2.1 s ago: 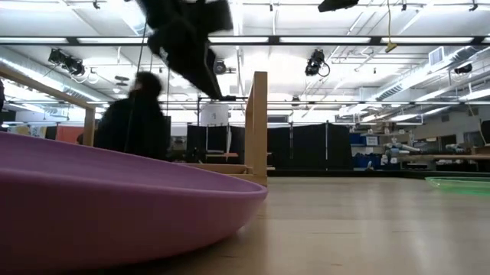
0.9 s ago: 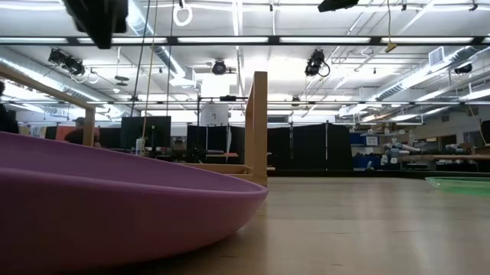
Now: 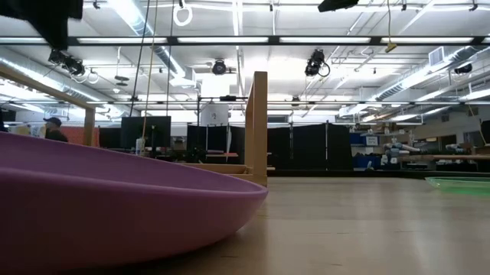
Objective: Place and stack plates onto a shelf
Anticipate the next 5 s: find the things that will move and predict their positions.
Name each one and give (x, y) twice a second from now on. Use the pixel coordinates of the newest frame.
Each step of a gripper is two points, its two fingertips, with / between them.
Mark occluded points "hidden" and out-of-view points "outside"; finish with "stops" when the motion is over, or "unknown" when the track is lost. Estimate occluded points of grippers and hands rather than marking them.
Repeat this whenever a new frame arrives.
purple plate: (107, 201) (107, 201) (107, 201) (109, 202) (111, 203) (119, 153) (129, 83) (144, 1) (165, 5) (170, 32) (182, 76)
robot's left gripper: (59, 53)/(71, 25) (44, 111)/(59, 92) (37, 159)/(54, 141) (13, 189)/(28, 174) (19, 183)/(25, 176) (29, 172)/(32, 169) (42, 103)/(44, 98) (70, 4)/outside (107, 9)/(109, 4) (127, 64)/(129, 62) (145, 85)/(147, 84)

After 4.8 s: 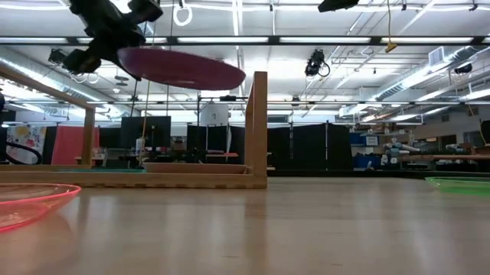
purple plate: (181, 69) (183, 87) (181, 107) (187, 123) (193, 139) (196, 149) (195, 151) (195, 158) (195, 163) stops
robot's left gripper: (141, 80)/(144, 78) (146, 90)/(148, 89) (146, 105)/(149, 104) (157, 130)/(160, 129) (160, 141)/(162, 140) (160, 141)/(163, 140) (160, 141)/(164, 140) (158, 142)/(166, 139) (156, 143)/(169, 139) (163, 131)/(173, 125) (177, 115)/(184, 105)
robot's right gripper: (329, 2)/(320, 10) (329, 1)/(320, 10) (329, 1)/(320, 10) (329, 2)/(320, 10) (329, 2)/(320, 10) (329, 2)/(320, 10) (329, 2)/(320, 10) (329, 2)/(320, 10) (340, 14)/(329, 22) (370, 57)/(357, 64) (406, 118)/(391, 122)

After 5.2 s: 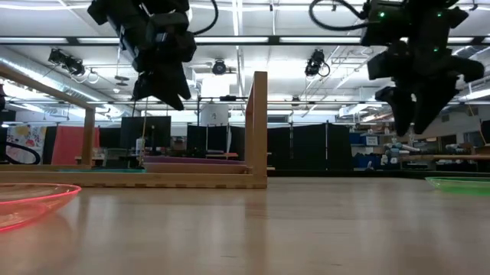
translucent green plate: (469, 185) (469, 185) (469, 185) (468, 185) (462, 183) (462, 183) (440, 169) (375, 119) (319, 88) (286, 57) (268, 33)
robot's left gripper: (182, 109)/(188, 98) (186, 102)/(191, 89) (187, 102)/(191, 89) (187, 102)/(192, 89) (187, 102)/(192, 89) (187, 102)/(192, 89) (187, 102)/(192, 89) (192, 100)/(198, 88) (237, 52)/(243, 38) (229, 14)/(239, 9) (224, 18)/(233, 16)
robot's right gripper: (415, 133)/(399, 135) (425, 152)/(408, 155) (448, 181)/(429, 182) (447, 184)/(437, 185) (443, 184)/(442, 184) (442, 184)/(441, 184) (407, 154)/(407, 154) (365, 98)/(365, 98) (333, 73)/(333, 73) (306, 48)/(306, 48) (294, 34)/(294, 34)

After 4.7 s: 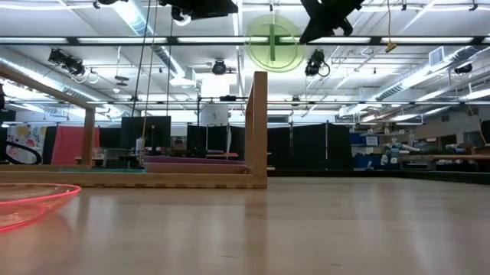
translucent green plate: (275, 44) (264, 27) (264, 24) (262, 17) (261, 17) (259, 17) (258, 18) (259, 20) (260, 22) (261, 17) (247, 8)
robot's left gripper: (228, 12)/(238, 9) (224, 19)/(233, 16) (225, 18)/(234, 14) (223, 20)/(233, 15) (224, 21)/(229, 18) (227, 20)/(227, 20) (226, 20)/(226, 20) (227, 20)/(227, 20) (227, 21)/(227, 21) (229, 21)/(229, 21) (221, 7)/(221, 7)
robot's right gripper: (300, 41)/(301, 41) (291, 28)/(292, 28) (291, 26)/(291, 26) (288, 19)/(288, 20) (288, 19)/(288, 19) (288, 19)/(288, 19) (285, 17)/(286, 18) (282, 14)/(288, 19) (287, 6)/(294, 16) (332, 5)/(336, 15) (343, 14)/(347, 23)

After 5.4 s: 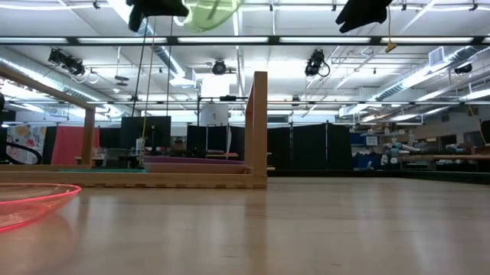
translucent green plate: (211, 6) (167, 59) (125, 112) (109, 133) (100, 148) (100, 150) (97, 160) (95, 170) stops
robot's left gripper: (188, 14)/(188, 14) (142, 61)/(142, 60) (107, 95)/(107, 95) (96, 120)/(96, 120) (88, 131)/(89, 131) (89, 131)/(89, 131) (89, 131)/(90, 131) (87, 130)/(93, 132) (91, 130)/(99, 132) (125, 103)/(134, 102) (158, 55)/(164, 46)
robot's right gripper: (336, 24)/(340, 32) (331, 33)/(335, 40) (328, 37)/(333, 44) stops

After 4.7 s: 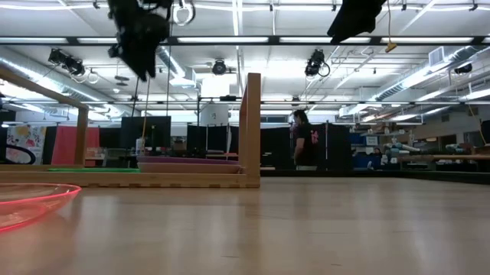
robot's left gripper: (146, 80)/(154, 76) (154, 44)/(158, 31) (126, 9)/outside (79, 43)/(62, 18) (34, 121)/(7, 112) (7, 181)/outside (7, 200)/outside (17, 197)/outside (4, 198)/outside outside outside

